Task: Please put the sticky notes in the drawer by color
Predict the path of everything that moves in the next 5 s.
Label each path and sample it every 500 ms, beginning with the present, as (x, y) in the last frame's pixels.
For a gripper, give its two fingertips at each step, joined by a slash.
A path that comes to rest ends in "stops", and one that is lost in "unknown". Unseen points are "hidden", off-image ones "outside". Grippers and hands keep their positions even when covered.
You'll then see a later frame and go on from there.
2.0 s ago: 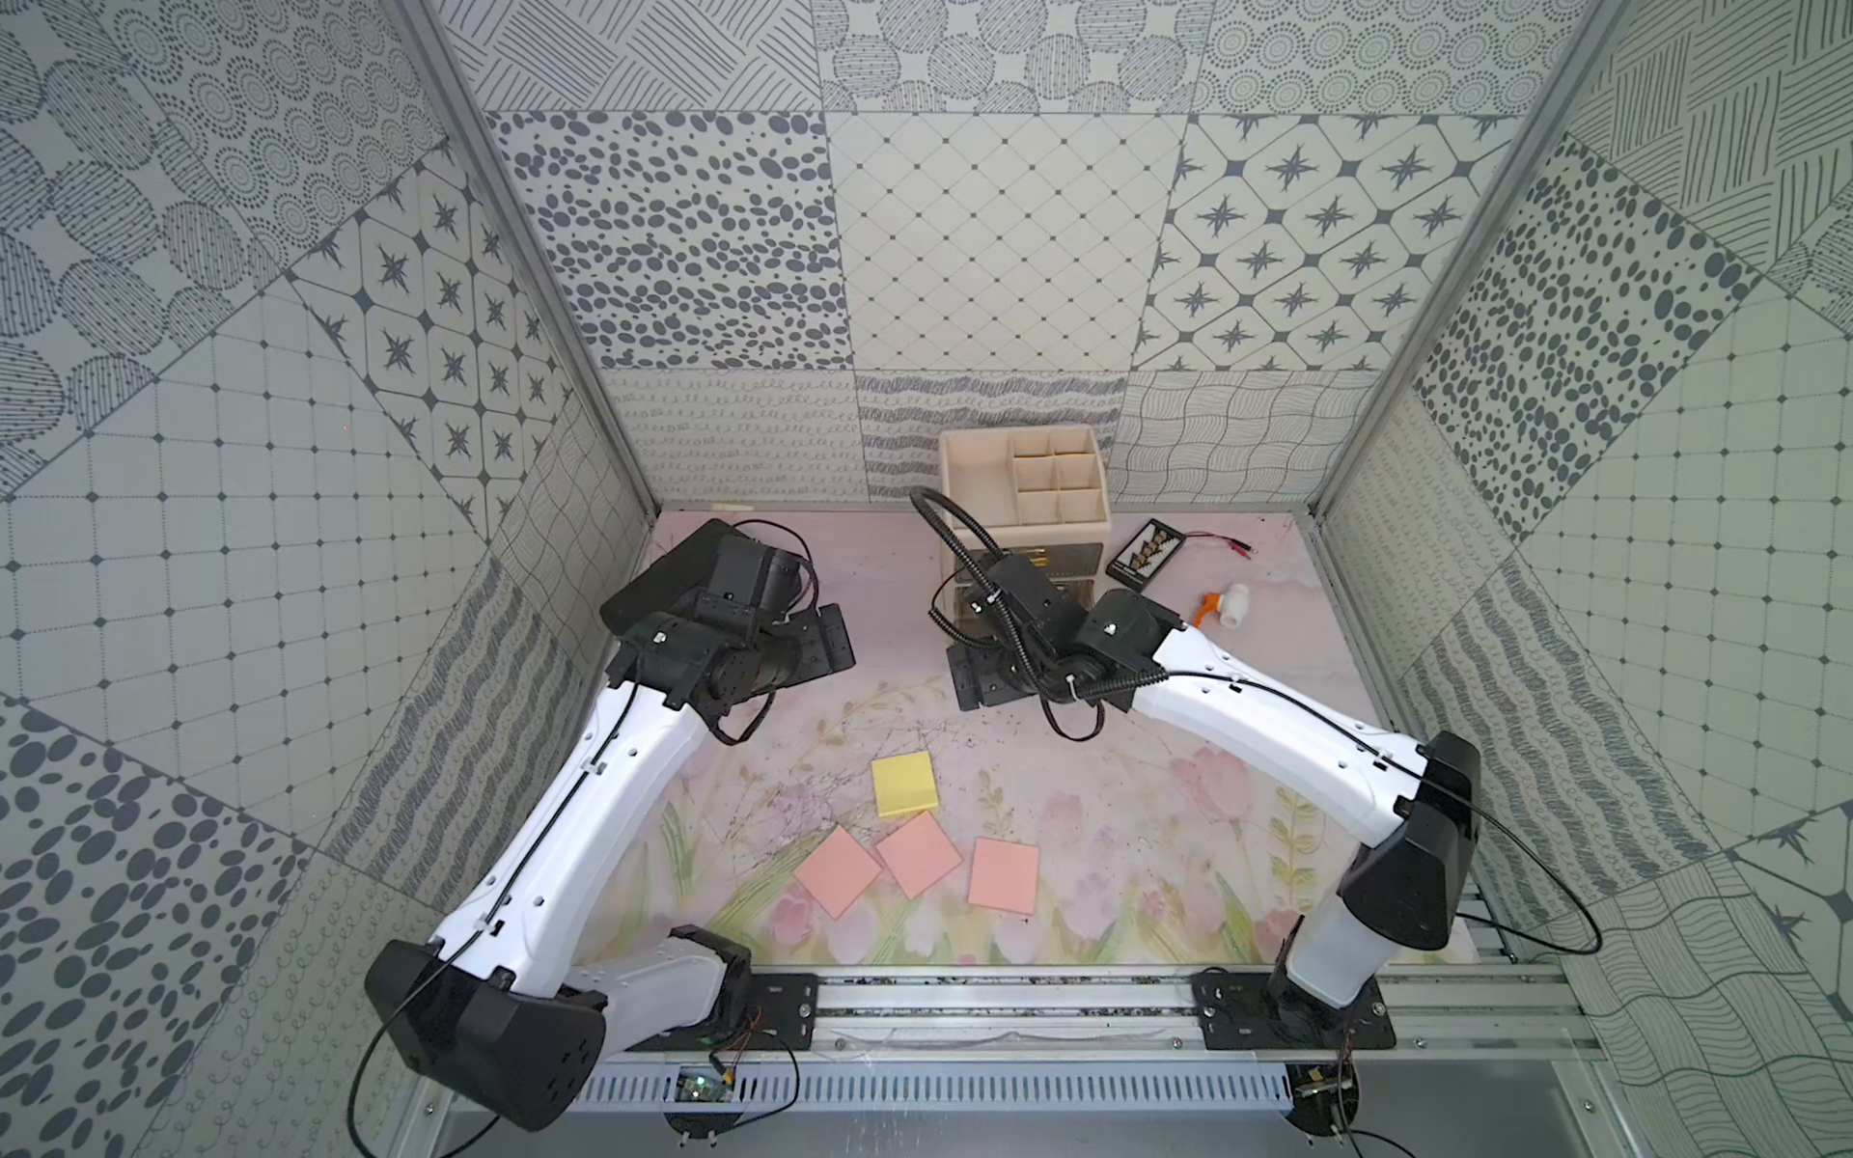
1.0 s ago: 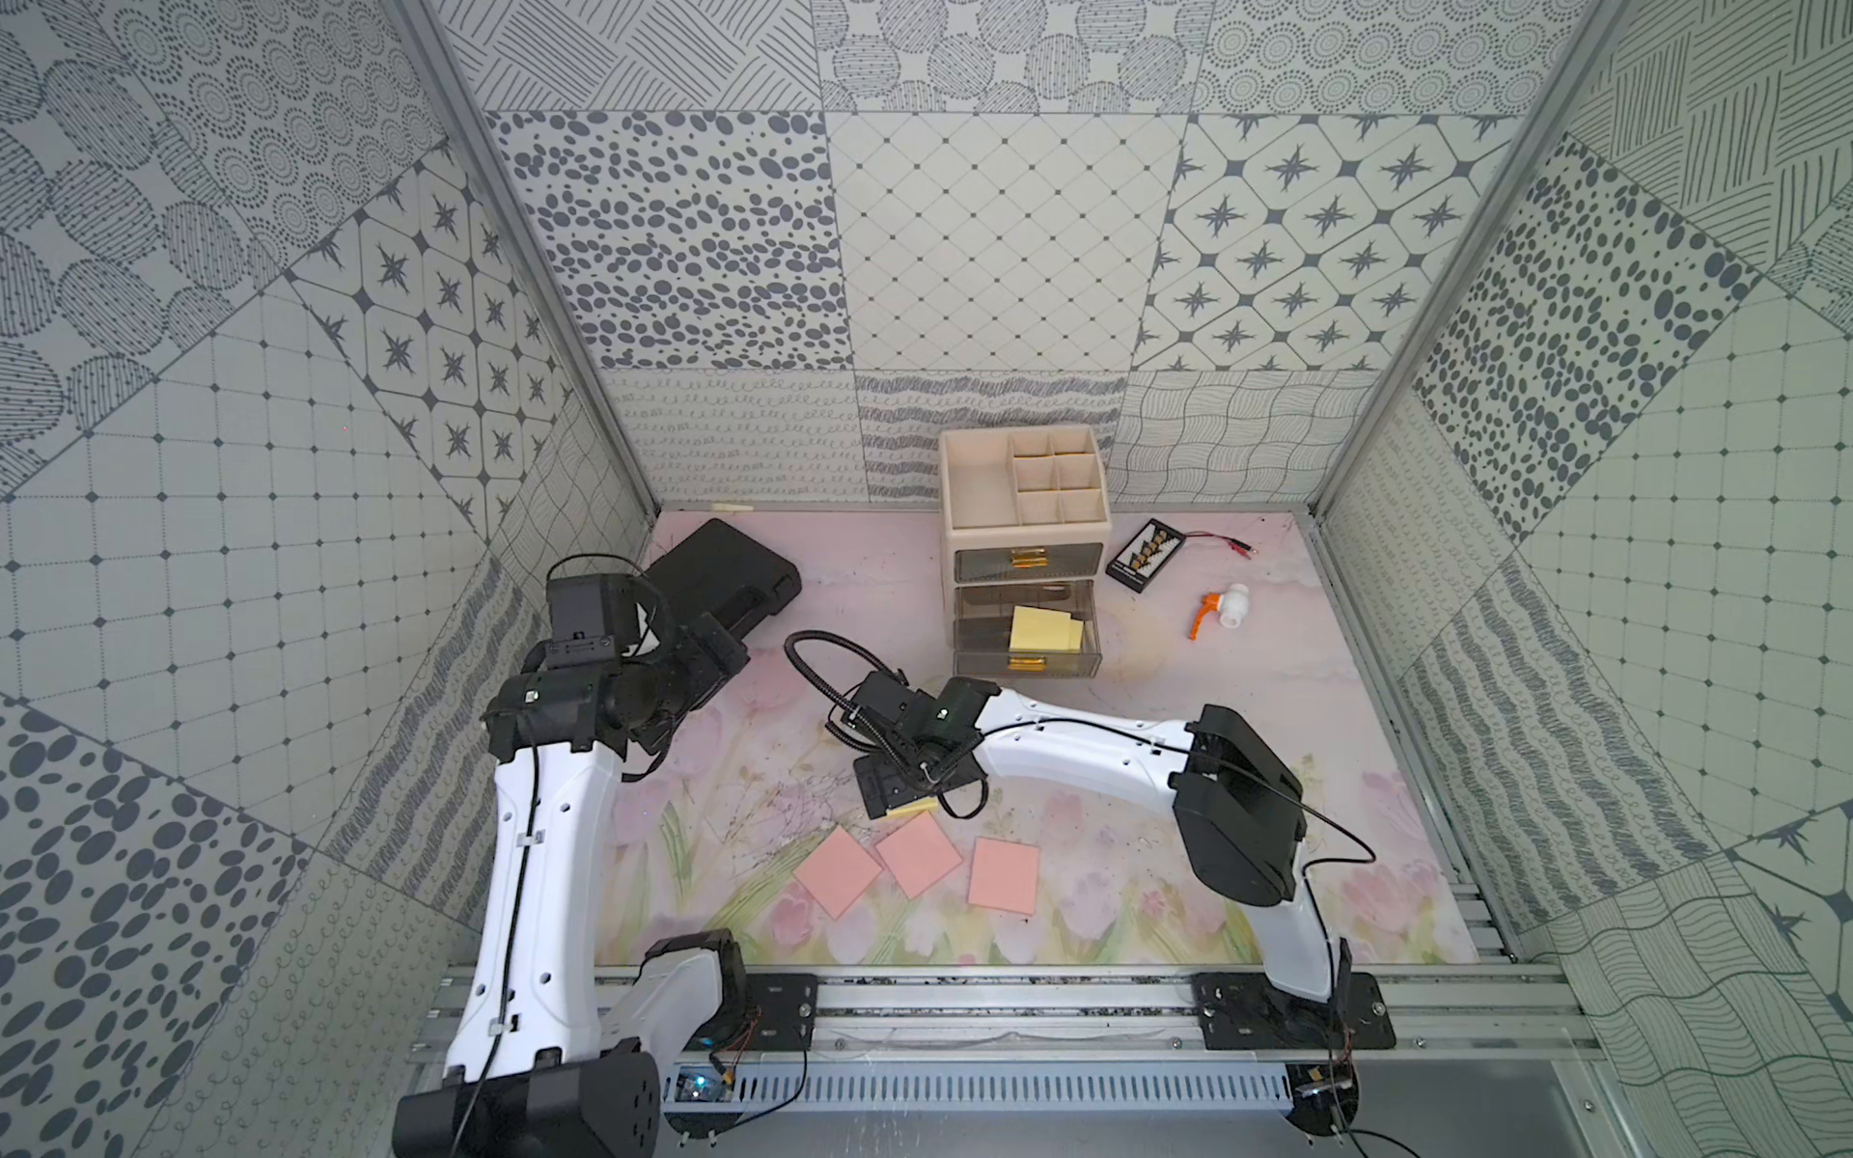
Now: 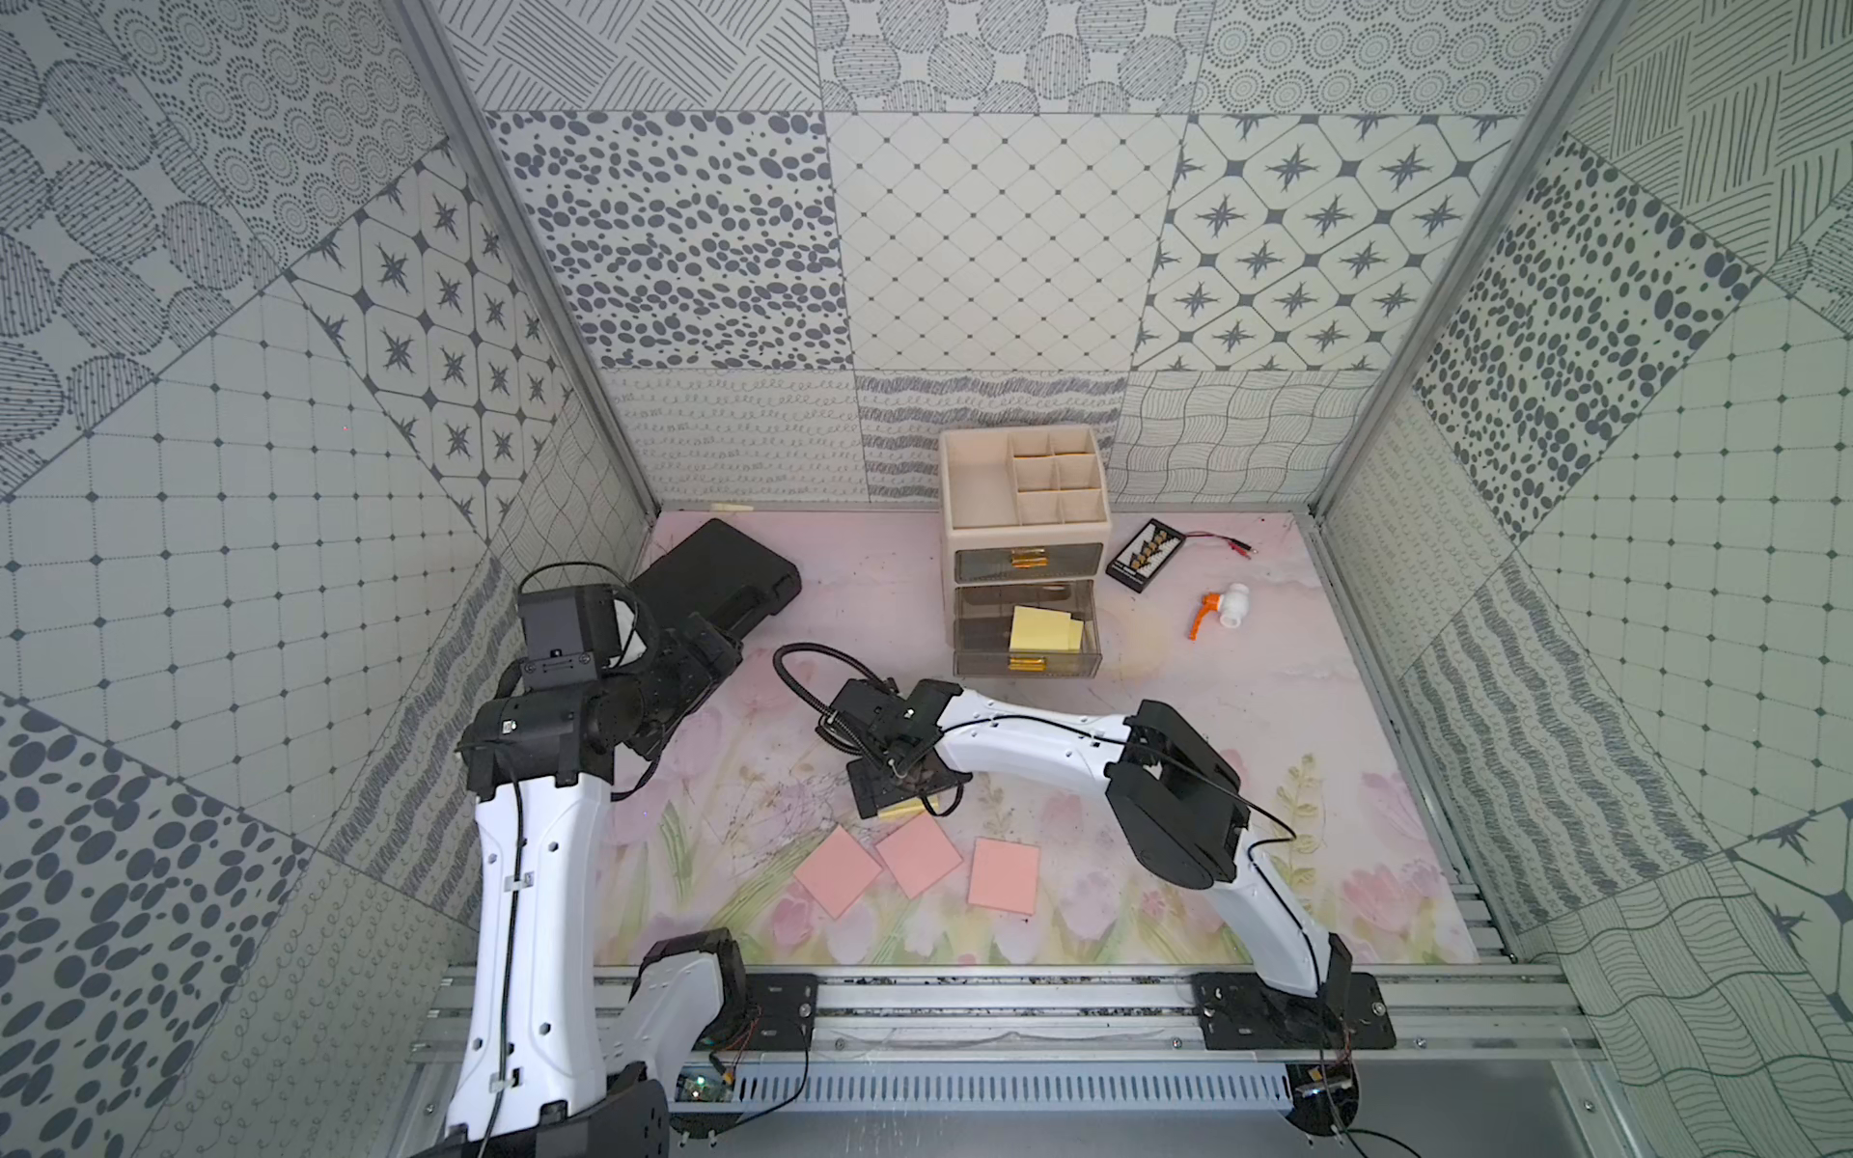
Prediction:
yellow sticky note pad: (903, 785) (903, 785) (903, 785) (908, 780) hidden (1013, 628) (1031, 626) stops
robot's left gripper: (681, 704)/(736, 643) (681, 705)/(736, 644) (681, 705)/(736, 644) (683, 708)/(737, 647) (685, 708)/(738, 647) (694, 706)/(746, 645) (695, 705)/(746, 645) (693, 706)/(744, 646) (699, 702)/(746, 645) (796, 608)/(856, 572) (896, 504)/(953, 489)
robot's right gripper: (872, 797)/(939, 775) (874, 797)/(937, 777) (879, 795)/(935, 777) (880, 791)/(937, 771) (875, 740)/(936, 718) (943, 637)/(1006, 621) (1000, 637)/(1058, 624) (1021, 619)/(1080, 610) (1023, 614)/(1088, 605) (1093, 645)/(1094, 645) (1068, 697)/(1069, 697)

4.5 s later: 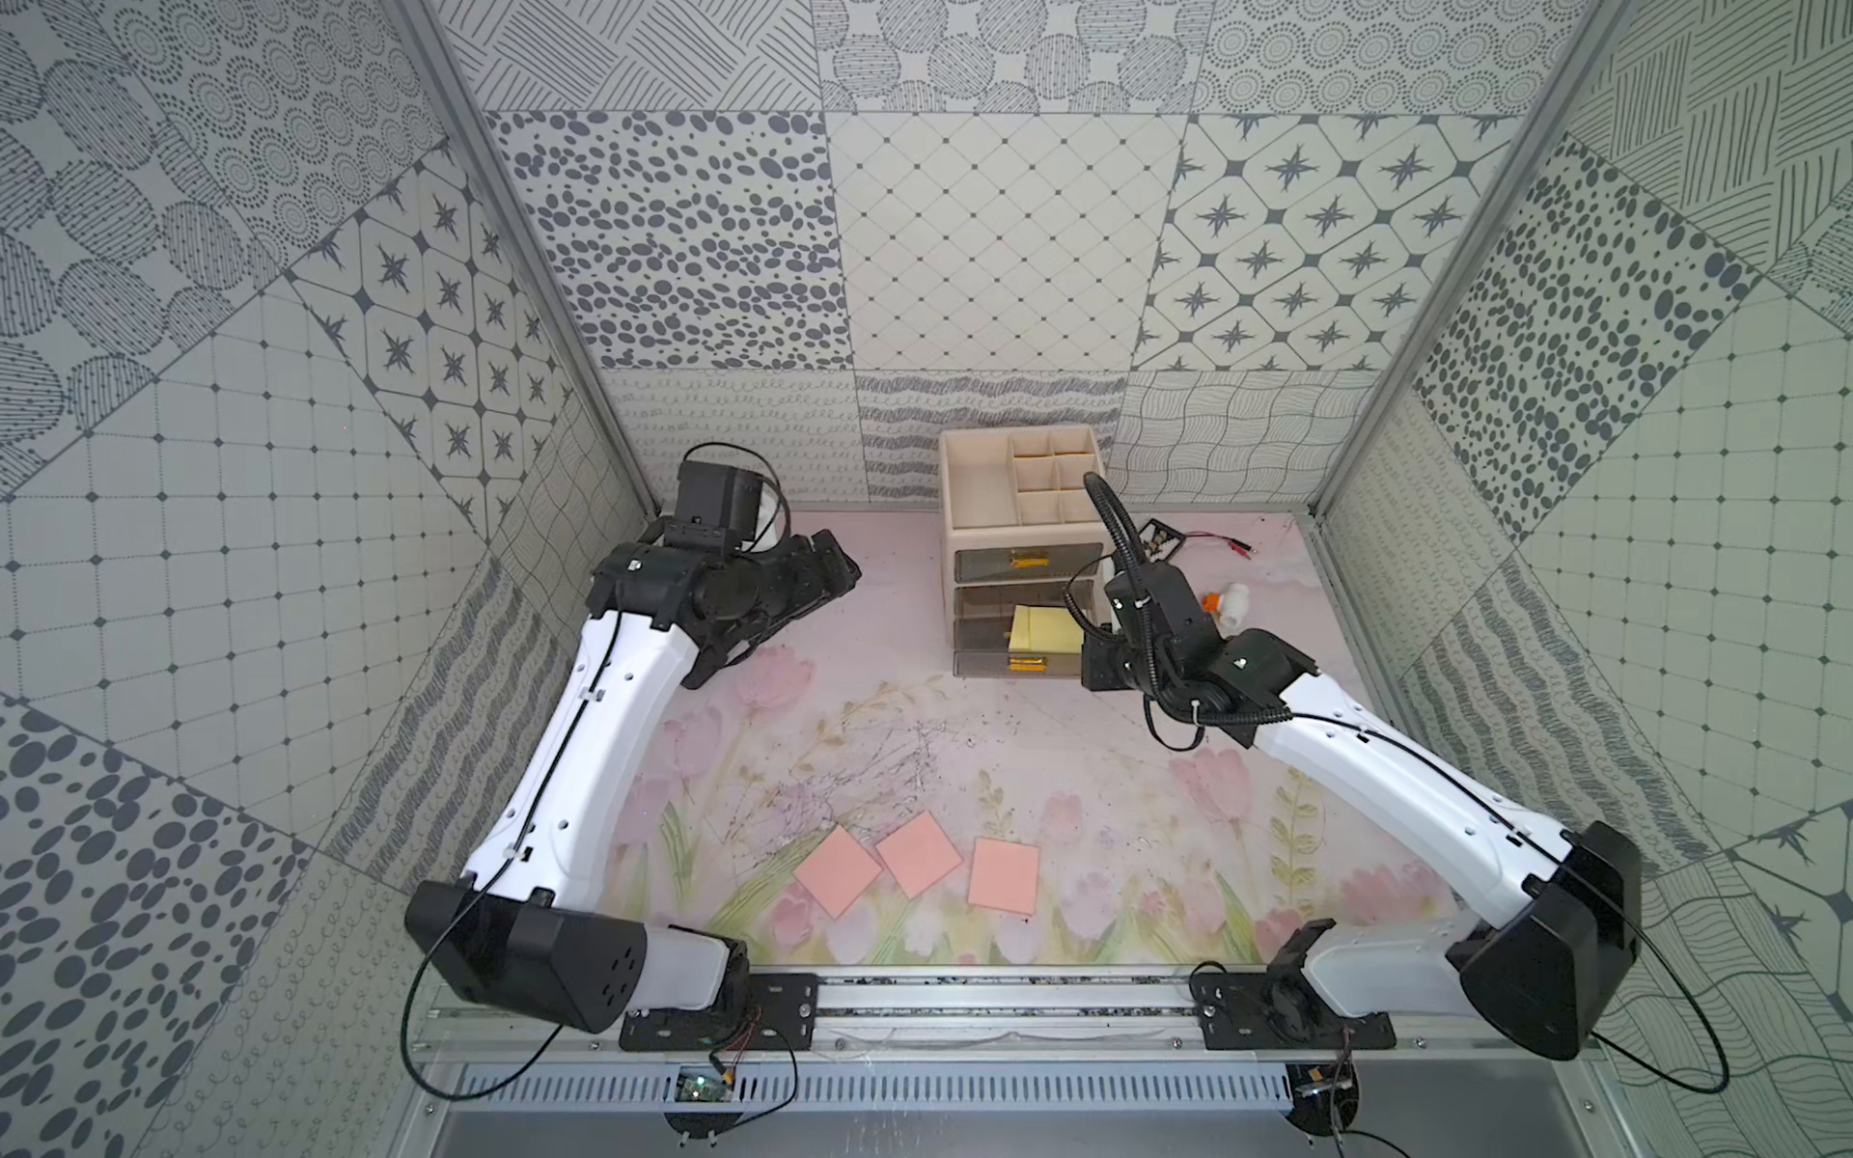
yellow sticky note pad: (1045, 628) (1044, 628) (1043, 628) (1037, 628) (1022, 625) (1025, 599) (1028, 593) (1028, 593) (1028, 593) hidden (1028, 593)
robot's left gripper: (796, 608)/(856, 572) (896, 504)/(953, 489) (910, 509)/(960, 500) (934, 503)/(951, 501) stops
robot's right gripper: (1093, 645)/(1094, 645) (1068, 697)/(1069, 697) (1054, 692)/(1055, 692) (1038, 666)/(1039, 666) (1028, 661)/(1029, 660) (1023, 615)/(1025, 615) (1021, 602)/(1023, 602) (1015, 671)/(1017, 671) (1013, 646)/(1015, 645) (1004, 626)/(1008, 625) (1020, 675)/(1058, 685)

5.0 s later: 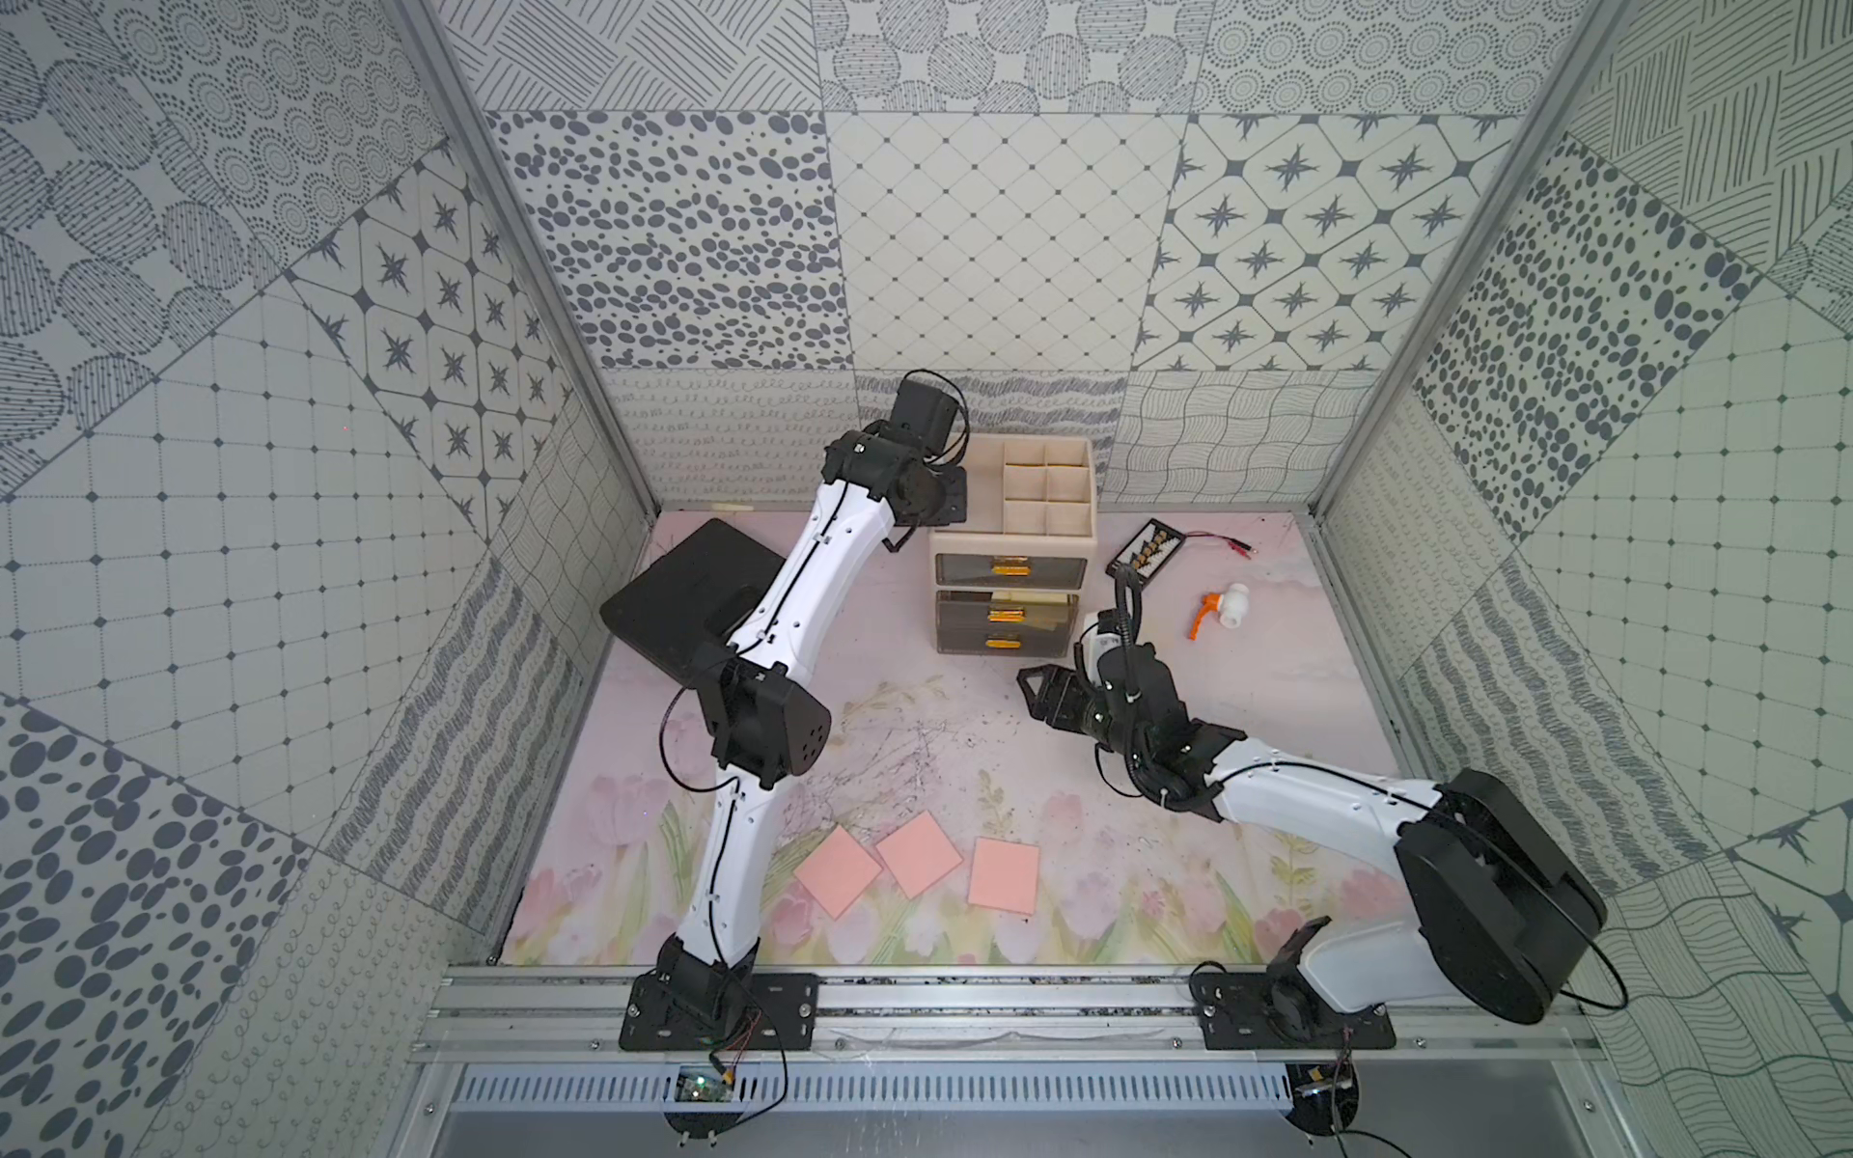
robot's right gripper: (1020, 675)/(1058, 685) (1003, 674)/(1020, 699) (991, 635)/(1003, 654) (990, 605)/(993, 608) (939, 620)/(942, 622) (954, 624)/(957, 626) (965, 605)/(968, 607) (962, 601)/(966, 604) (985, 623)/(994, 630) (992, 676)/(1010, 697) (1003, 657)/(1017, 678)

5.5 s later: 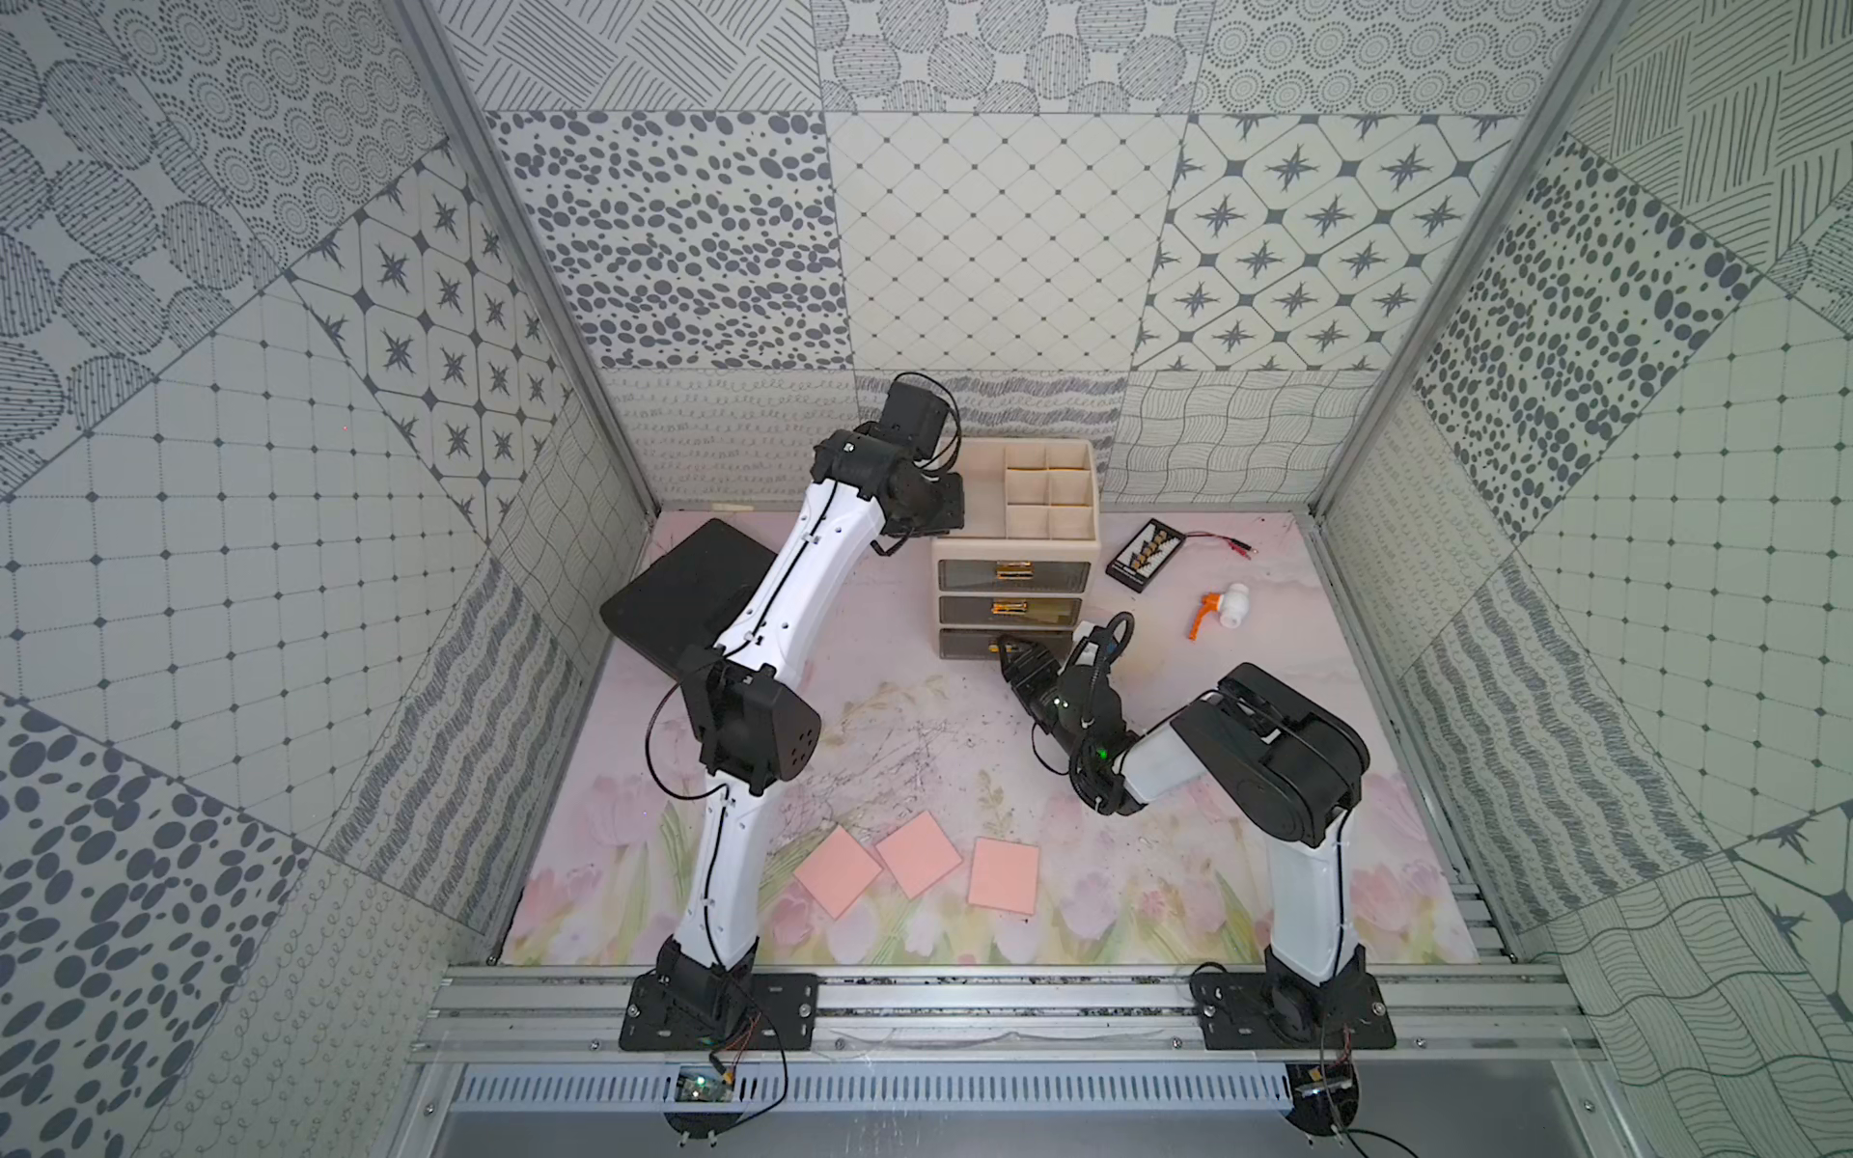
translucent gray drawer with orange handle: (1007, 631) (1007, 628) (1007, 628) (1007, 630) (1005, 635) (1004, 650) (1002, 664) stops
robot's left gripper: (942, 523)/(951, 522) (942, 523)/(951, 522) (942, 522)/(951, 522) (942, 522)/(951, 521) (943, 523)/(951, 522) (942, 523)/(951, 522) (943, 523)/(951, 522) (943, 523)/(952, 523) (944, 523)/(952, 522) (927, 527)/(970, 521) (879, 502)/(949, 484)
robot's right gripper: (1003, 636)/(1015, 656) (1007, 633)/(1016, 649) (1009, 635)/(1012, 642) (1007, 636)/(1009, 643) (1002, 650)/(1004, 656) (1001, 673)/(1003, 679) (996, 696)/(998, 702) (1000, 708)/(1002, 714) (991, 711)/(1003, 733) (987, 675)/(1012, 700) (1041, 675)/(1098, 699)

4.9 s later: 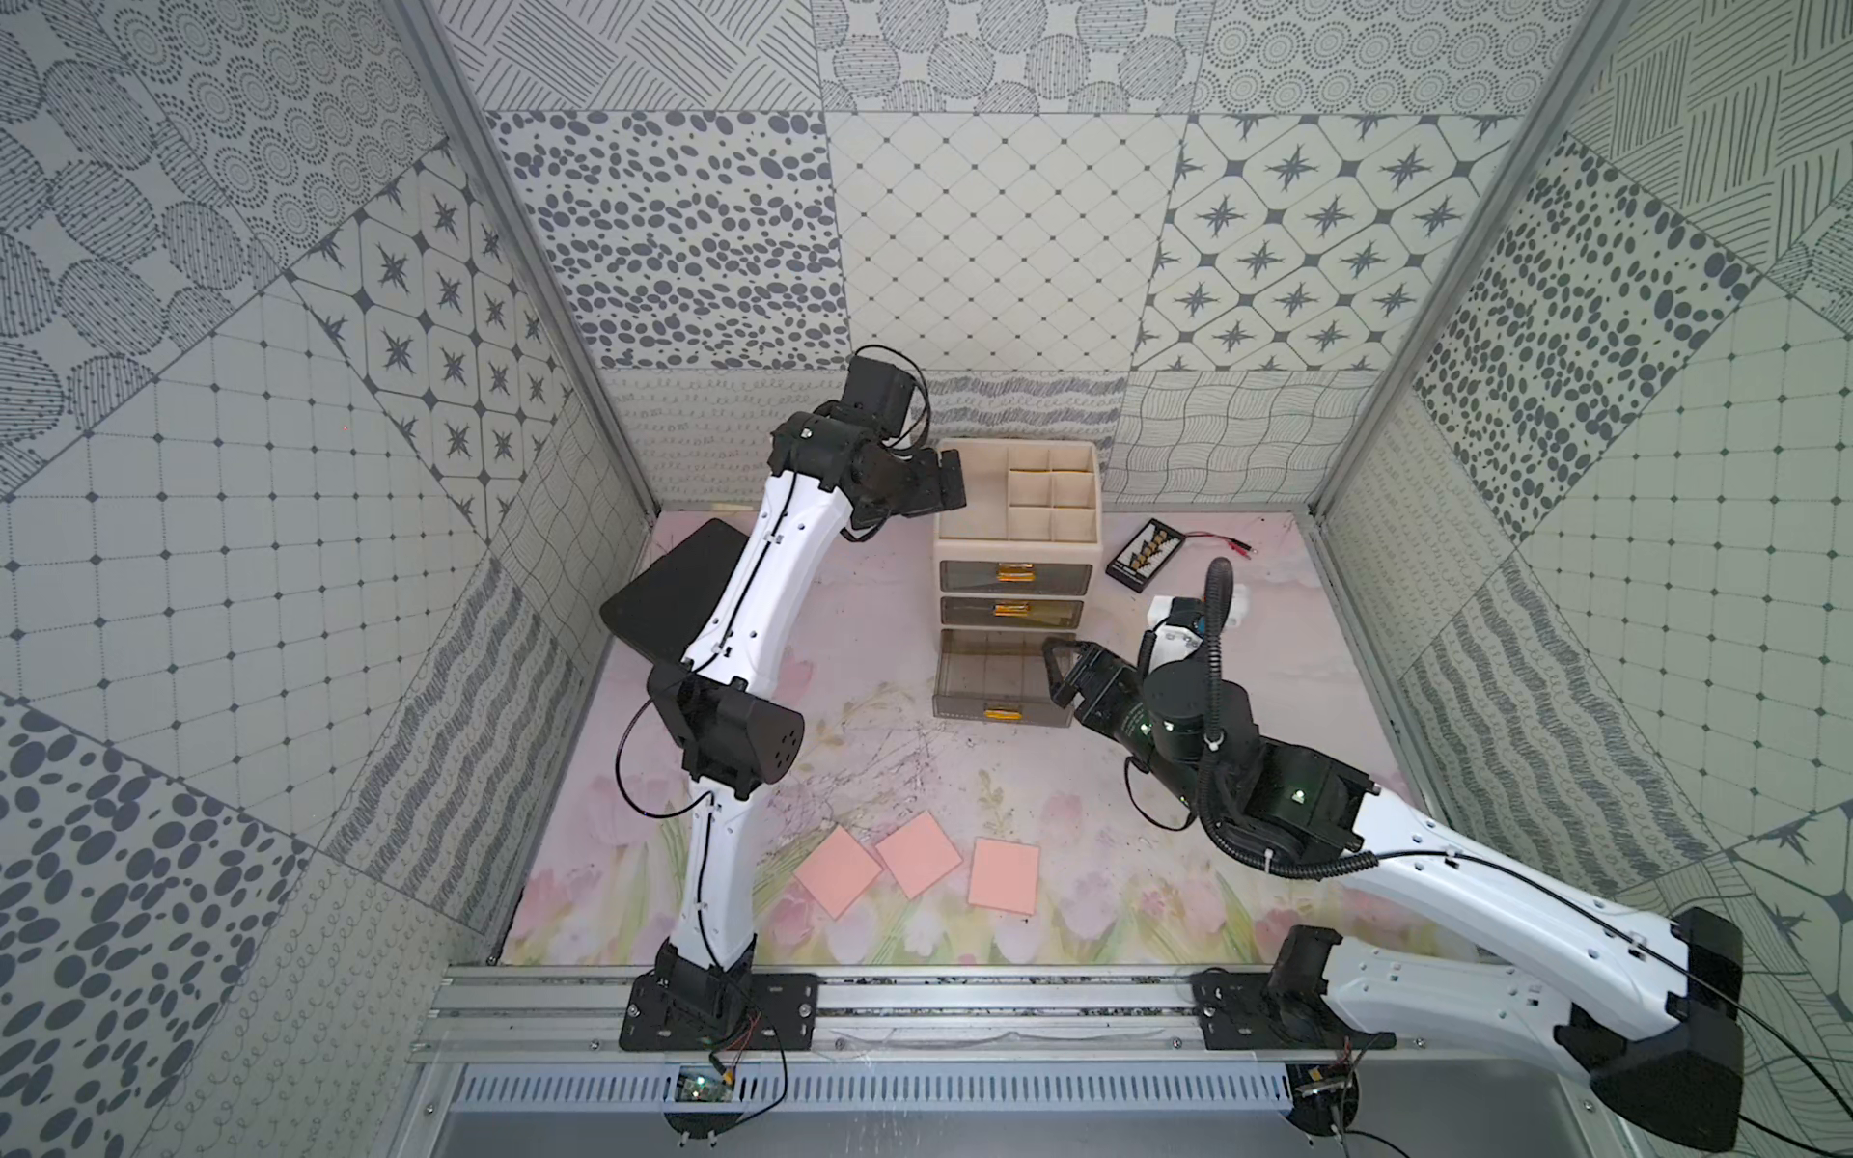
pink sticky note pad: (1002, 874) (1002, 874) (1002, 874) (1002, 874) (1002, 874) (1002, 874) (1009, 848) (1034, 735) (1032, 699) (1030, 677) (1028, 677)
robot's left gripper: (894, 509)/(963, 493) (819, 565)/(890, 540) (775, 680)/(850, 653) (758, 685)/(834, 657) stops
robot's right gripper: (1044, 644)/(1091, 671) (1005, 825)/(1086, 826) (972, 890)/(1051, 886) (964, 877)/(1040, 880) (964, 879)/(1041, 881) (971, 881)/(1032, 882) (983, 866)/(1048, 864) (1002, 740)/(1065, 743) (997, 685)/(1054, 689) stops

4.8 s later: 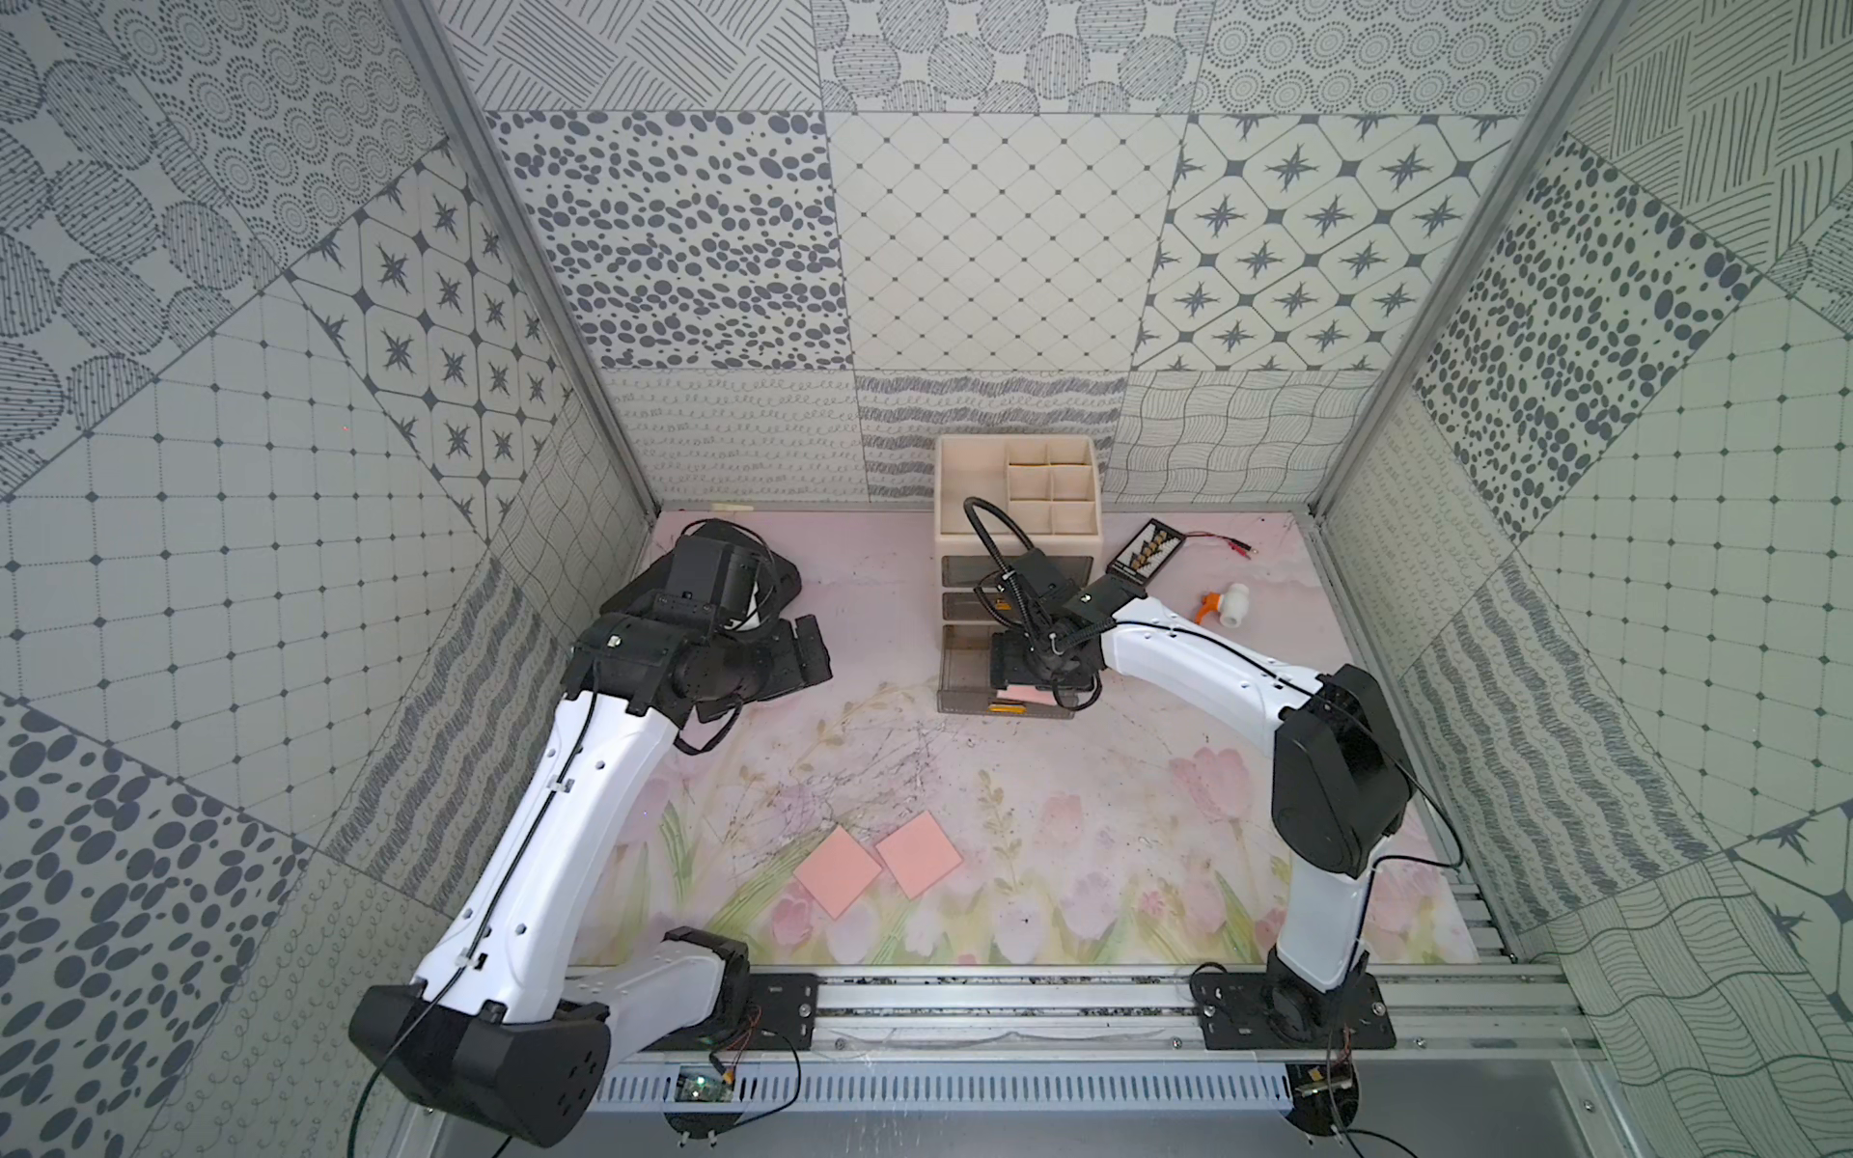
robot's left gripper: (746, 684)/(824, 657) (746, 688)/(824, 661) (746, 692)/(824, 665) (745, 692)/(823, 665) (745, 692)/(823, 665) (742, 692)/(821, 663) (702, 697)/(766, 642) stops
robot's right gripper: (1000, 674)/(1056, 677) (994, 668)/(1060, 672) (1033, 647)/(1033, 647) (1026, 686)/(1027, 686) (1026, 685)/(1027, 685) (987, 692)/(1030, 692) (919, 865)/(984, 822) (903, 891)/(959, 836) stops

